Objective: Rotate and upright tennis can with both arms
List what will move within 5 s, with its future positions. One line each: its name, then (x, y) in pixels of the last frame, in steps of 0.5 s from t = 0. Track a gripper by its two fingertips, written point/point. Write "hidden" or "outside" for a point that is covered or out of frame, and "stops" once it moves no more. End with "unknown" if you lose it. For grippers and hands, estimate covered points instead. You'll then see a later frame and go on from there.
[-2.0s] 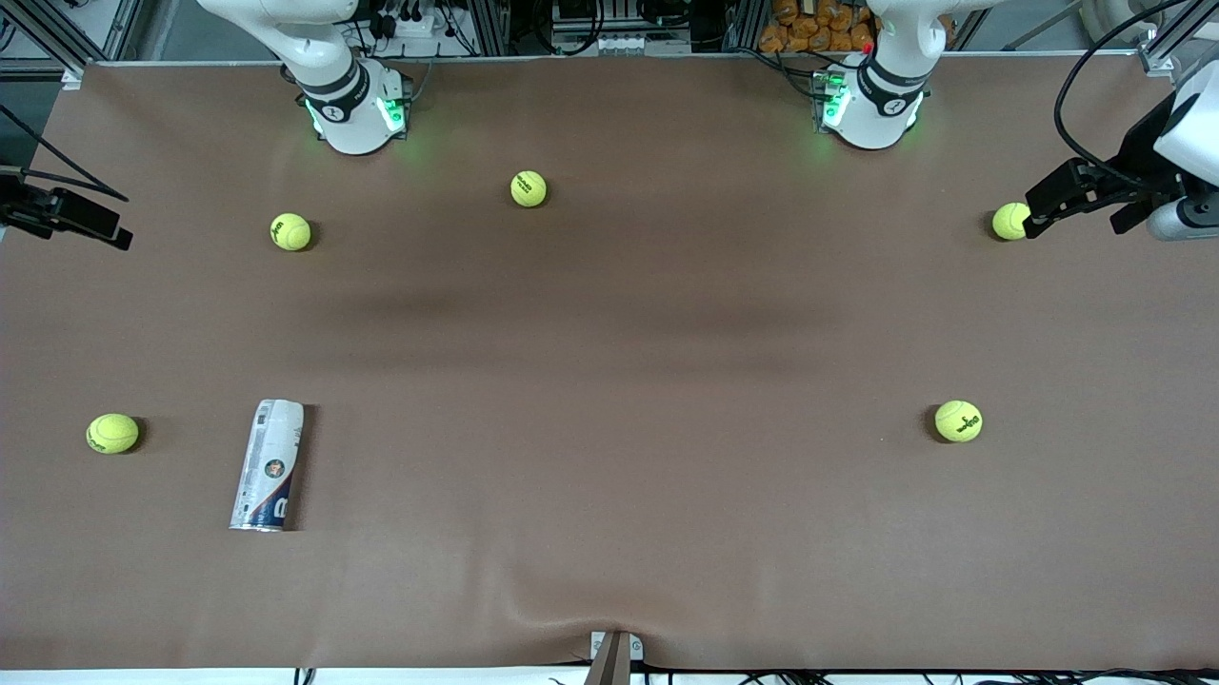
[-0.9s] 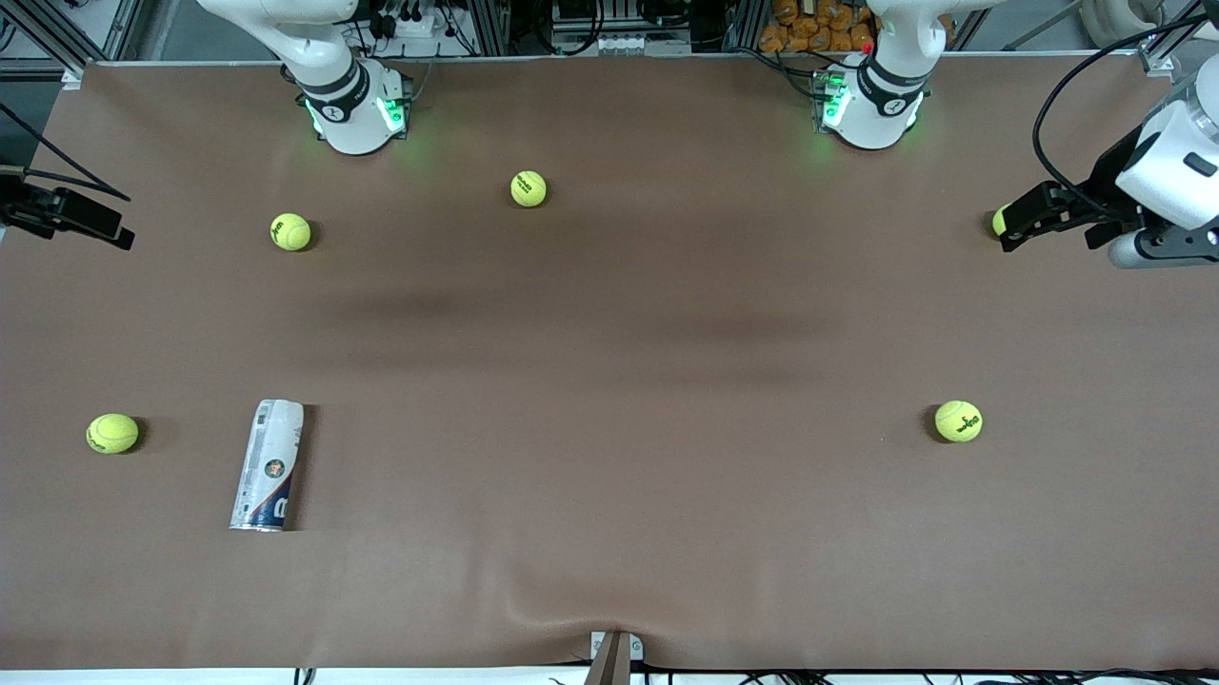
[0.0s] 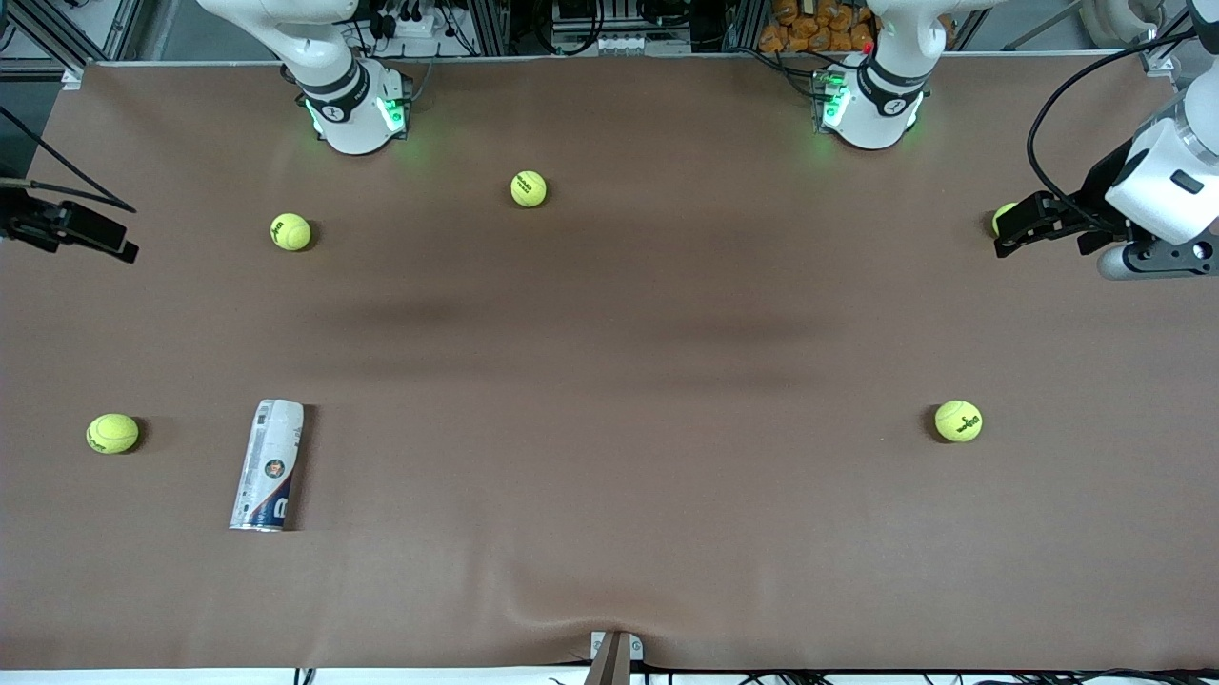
white and blue tennis can: (269, 464) (269, 464) (269, 464) (269, 464) (269, 464) (269, 464) (269, 464) (266, 483) (349, 476) (487, 449) (550, 425)
robot's left gripper: (1001, 251)/(1077, 248) (995, 260)/(1070, 257) (995, 264)/(1070, 261) (1042, 243)/(1126, 235) (1039, 245)/(1122, 237) (1029, 243)/(1111, 237) (1031, 248)/(1112, 241) (1029, 261)/(1109, 255) (1034, 268)/(1112, 261) (1039, 269)/(1117, 261) (1029, 271)/(1106, 265)
robot's right gripper: (60, 245)/(132, 254) (103, 282)/(172, 288) (160, 339)/(222, 344) (215, 410)/(271, 409) (239, 444)/(291, 441) (240, 455)/(291, 451) (248, 463)/(295, 459) (254, 477)/(283, 473) (314, 503)/(345, 489) (476, 461)/(499, 437) (535, 434)/(548, 406)

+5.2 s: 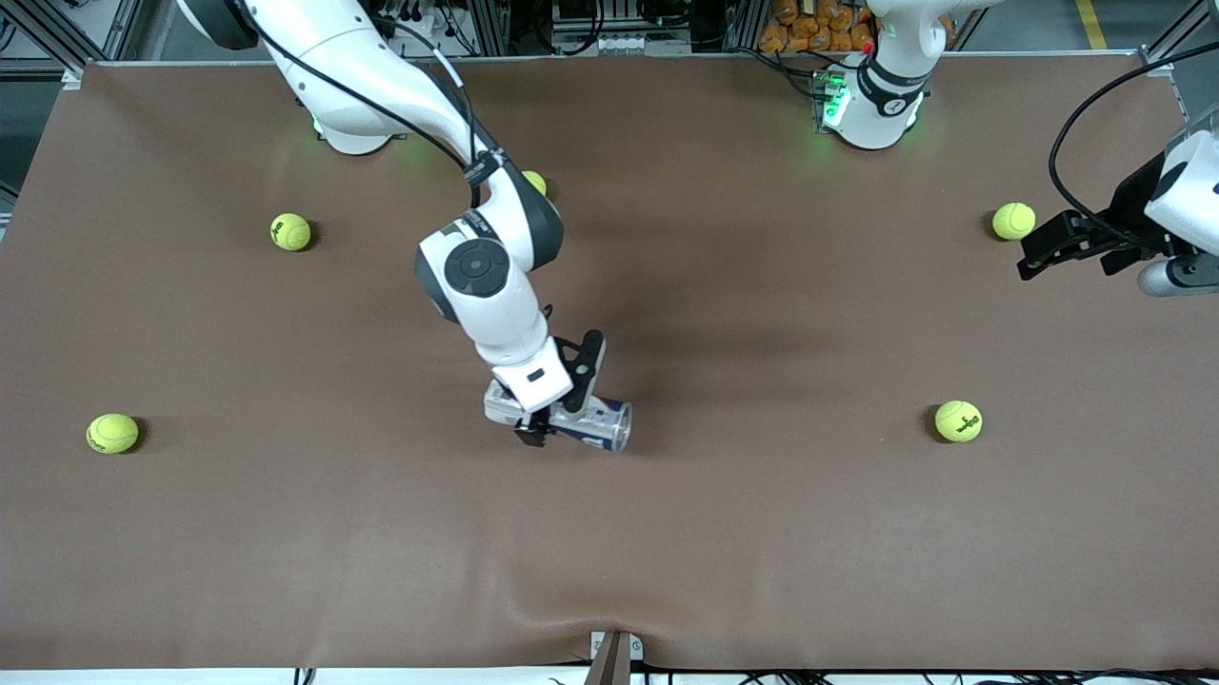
white and blue tennis can: (558, 415) (590, 395) (611, 379) (621, 382) stops
robot's left gripper: (1024, 274)/(1101, 268) (1034, 277)/(1110, 270) (1045, 278)/(1120, 269) (1008, 277)/(1082, 272) (985, 281)/(1057, 279) (870, 333)/(916, 330) (755, 363)/(788, 352) (710, 372)/(733, 357) (702, 376)/(713, 369) (687, 386)/(694, 380) (668, 388)/(672, 384)
robot's right gripper: (550, 434)/(559, 406) (593, 415)/(593, 387) (610, 405)/(605, 377) (621, 405)/(613, 371) (626, 408)/(617, 364) (607, 390)/(605, 340) (498, 427)/(525, 374) (292, 467)/(350, 423) (149, 407)/(224, 371) (46, 306)/(132, 290) (8, 238)/(95, 236)

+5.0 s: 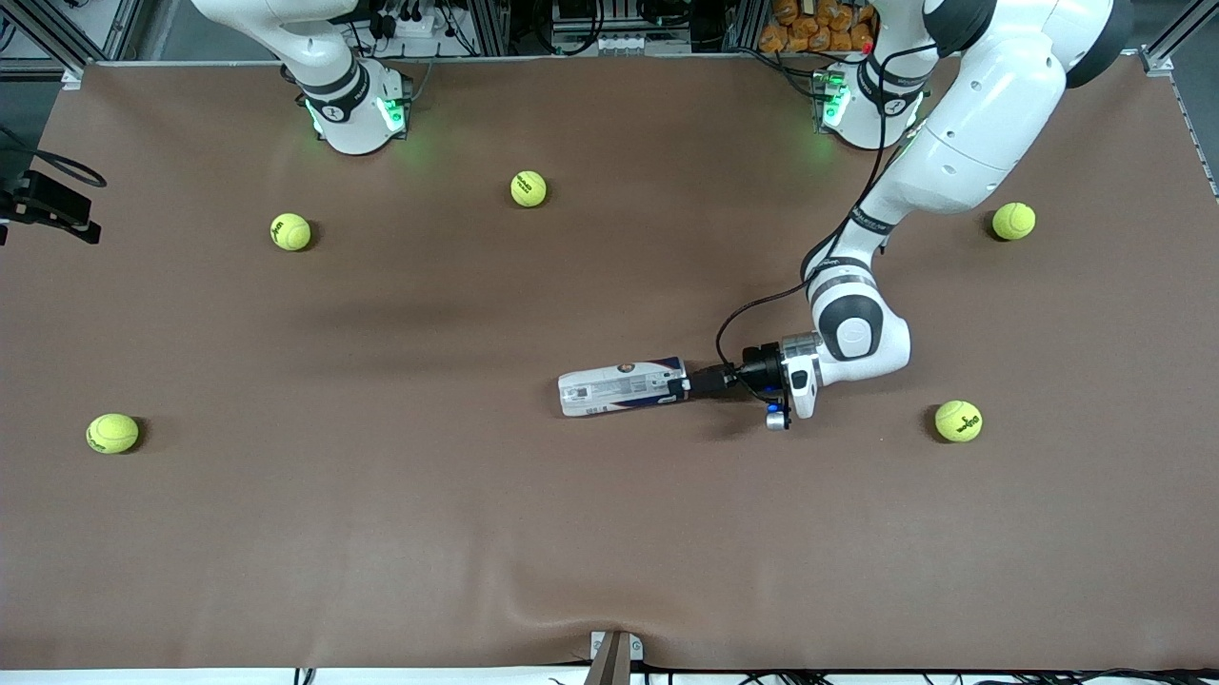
white and blue tennis can: (623, 386) (614, 407) (610, 429) (615, 428) (626, 406) (637, 385) (651, 369) (662, 370) stops
robot's left gripper: (668, 388)/(673, 384) (656, 409)/(656, 409) (657, 434)/(658, 433) (655, 437)/(656, 436) (654, 415)/(655, 415) (647, 386)/(650, 386) (636, 357)/(638, 358) (640, 357)/(642, 357) (626, 355)/(656, 363) (622, 338)/(684, 351) (759, 324)/(835, 326)
robot's right gripper: (8, 238)/(95, 236) (10, 235)/(92, 237) (19, 236)/(102, 237) (30, 220)/(109, 220) (30, 218)/(108, 218) (35, 215)/(113, 215) (32, 216)/(110, 217) (30, 218)/(109, 219) (35, 235)/(114, 236) (55, 236)/(135, 234) (42, 233)/(122, 233)

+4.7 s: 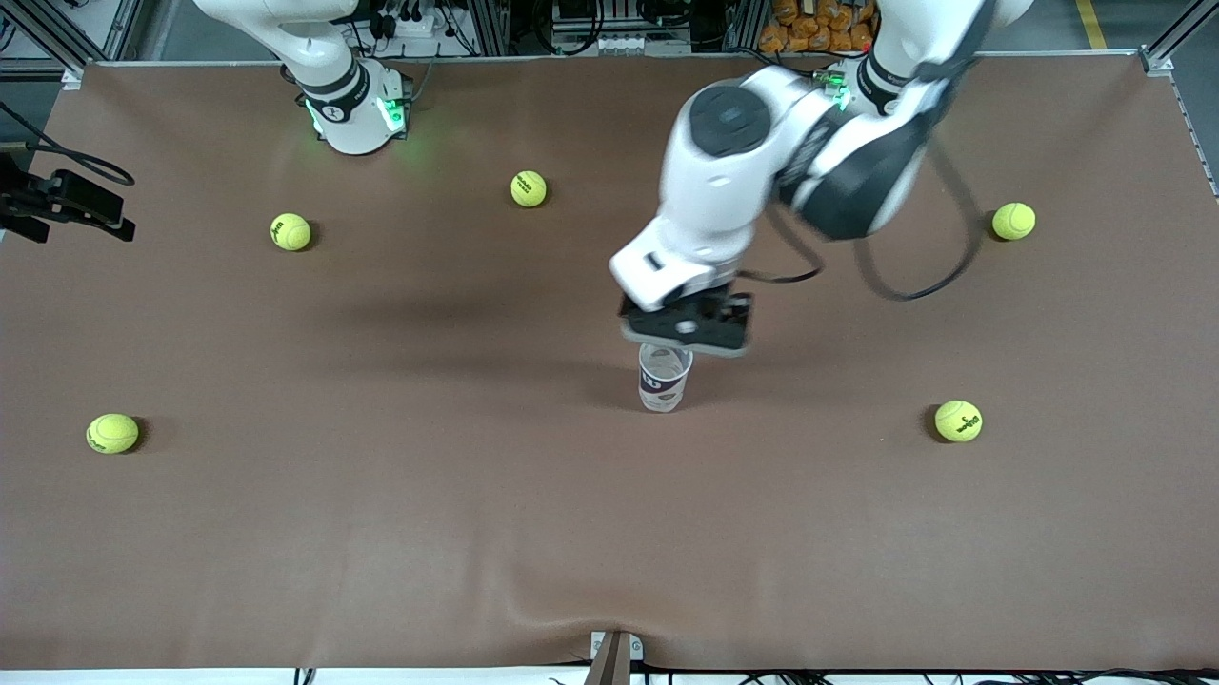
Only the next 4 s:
robot's left gripper: (646, 330)/(713, 341) (834, 317)/(912, 311) (978, 280)/(1062, 271) (1016, 250)/(1098, 242) (1000, 247)/(1080, 242) (1000, 247)/(1081, 241) (1016, 245)/(1099, 242) (1036, 237)/(1121, 235) (1053, 225)/(1138, 222)
robot's right gripper: (50, 235)/(130, 233) (40, 233)/(120, 233) (39, 233)/(118, 233) (17, 230)/(96, 233) stops

